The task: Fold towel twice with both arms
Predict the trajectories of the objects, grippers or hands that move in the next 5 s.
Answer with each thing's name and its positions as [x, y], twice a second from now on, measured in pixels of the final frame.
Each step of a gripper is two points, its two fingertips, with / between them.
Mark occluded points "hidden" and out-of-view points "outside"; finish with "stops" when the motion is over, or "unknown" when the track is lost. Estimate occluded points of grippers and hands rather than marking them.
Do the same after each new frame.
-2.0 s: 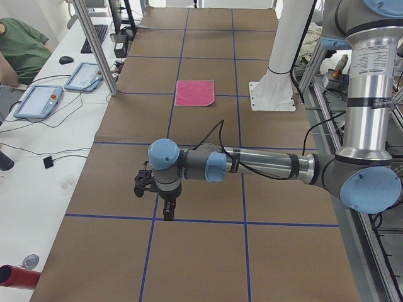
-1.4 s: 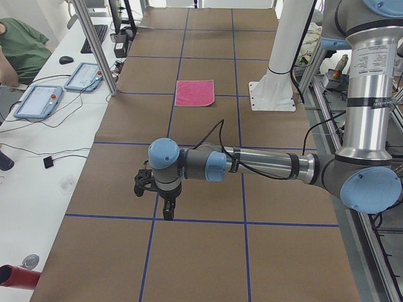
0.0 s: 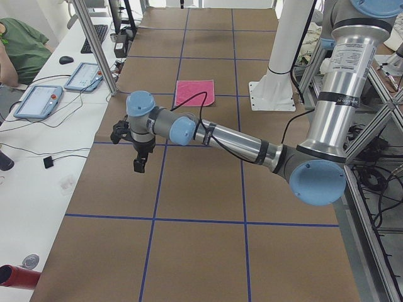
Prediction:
robot's left gripper: [143, 172]/[151, 154] [156, 132]/[158, 116] [185, 112]/[182, 98] [207, 104]/[202, 92] [215, 103]/[211, 92] [216, 105]/[212, 95] [216, 104]/[213, 97] [215, 104]/[213, 99] [213, 102]/[213, 102] stops
robot's right gripper: [184, 8]/[183, 3] [178, 22]/[176, 16] [181, 38]/[181, 34] [187, 48]/[189, 46] [191, 53]/[193, 51] [194, 56]/[196, 53] [197, 58]/[198, 55] [198, 59]/[199, 57] [200, 61]/[202, 59] [202, 66]/[205, 64] [206, 76]/[209, 72]

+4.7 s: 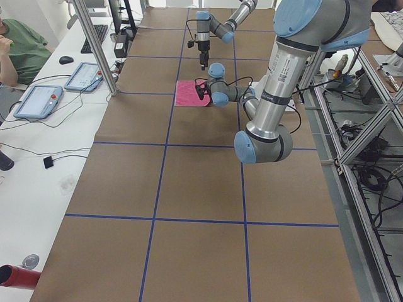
robot's left gripper: [212, 101]/[212, 101] [211, 101]/[211, 101] [211, 101]/[211, 101] [211, 101]/[211, 101] [211, 100]/[211, 100] [211, 100]/[211, 100] [211, 100]/[211, 100] [211, 99]/[211, 99] [211, 99]/[211, 99] [210, 99]/[210, 99] [204, 94]/[204, 94]
robot's right gripper: [204, 71]/[206, 68] [207, 77]/[210, 73] [210, 79]/[212, 76] [212, 81]/[213, 77] [212, 81]/[213, 78] [211, 82]/[213, 79] [211, 82]/[213, 79] [211, 83]/[213, 80] [212, 83]/[212, 81] [212, 82]/[212, 82] [208, 78]/[208, 78]

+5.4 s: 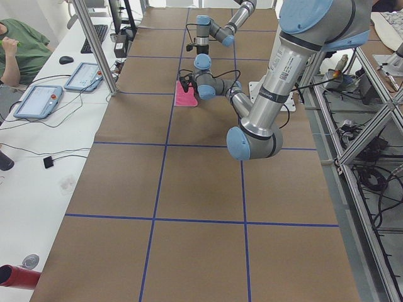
robot's left gripper: [194, 93]/[194, 93] [189, 94]/[189, 94] [188, 96]/[188, 96] [186, 99]/[186, 99] [184, 100]/[184, 100] [181, 99]/[181, 99] [180, 99]/[180, 99] [181, 100]/[178, 96] [181, 102]/[175, 90] [172, 99]/[165, 87] [169, 99]/[161, 87]
robot's right gripper: [201, 75]/[201, 75] [192, 76]/[192, 76] [186, 76]/[186, 76] [184, 77]/[184, 77] [182, 78]/[182, 78] [181, 78]/[181, 78] [181, 78]/[181, 78] [180, 78]/[181, 77] [177, 77]/[181, 74] [179, 78]/[186, 73] [183, 78]/[190, 73]

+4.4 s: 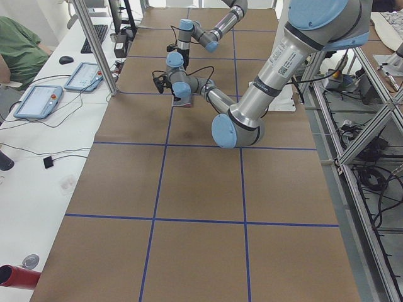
pink and grey towel: [183, 94] [183, 94] [183, 94] [183, 94] [183, 94] [185, 94] [191, 95] [196, 98] [199, 101] stops
robot's left gripper: [174, 100]/[167, 88] [169, 99]/[162, 87] [168, 99]/[161, 87] [168, 99]/[161, 87] [168, 99]/[161, 87] [167, 99]/[160, 87] [166, 100]/[159, 87] [166, 102]/[159, 90] [166, 103]/[159, 91] [166, 103]/[159, 90] [170, 100]/[163, 88]
robot's right gripper: [178, 77]/[185, 73] [182, 78]/[189, 73] [187, 81]/[194, 76] [189, 82]/[194, 78] [190, 82]/[193, 80] [194, 78]/[194, 78] [206, 82]/[206, 82] [212, 94]/[212, 93] [212, 98]/[212, 98] [209, 97]/[211, 95] [195, 80]/[200, 77]

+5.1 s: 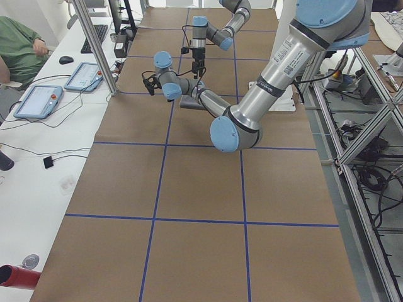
robot's left gripper: [174, 99]/[166, 87] [190, 97]/[183, 85] [197, 99]/[190, 88] [197, 104]/[190, 93] [197, 106]/[190, 96] [197, 106]/[189, 96] [196, 107]/[188, 97] [194, 109]/[187, 99] [194, 110]/[187, 98] [204, 109]/[197, 97] [213, 111]/[207, 99]
robot's right gripper: [192, 75]/[197, 72] [184, 62]/[187, 59] stops

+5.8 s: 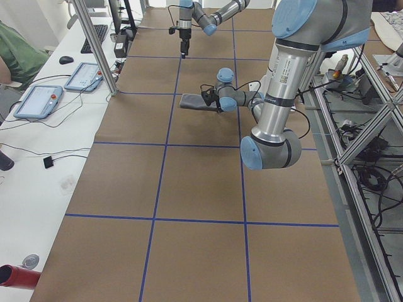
pink and grey towel: [200, 102] [200, 102] [200, 102] [201, 101] [199, 101] [191, 101] [187, 100] [184, 100] [183, 101] stops
robot's left gripper: [218, 111]/[213, 102] [218, 110]/[214, 102] [216, 106]/[216, 105] [217, 99]/[217, 98] [211, 97]/[210, 97] [195, 97]/[195, 97] [187, 90]/[187, 90] [181, 91]/[181, 91] [175, 92]/[175, 92] [174, 93]/[174, 93] [174, 96]/[173, 95]

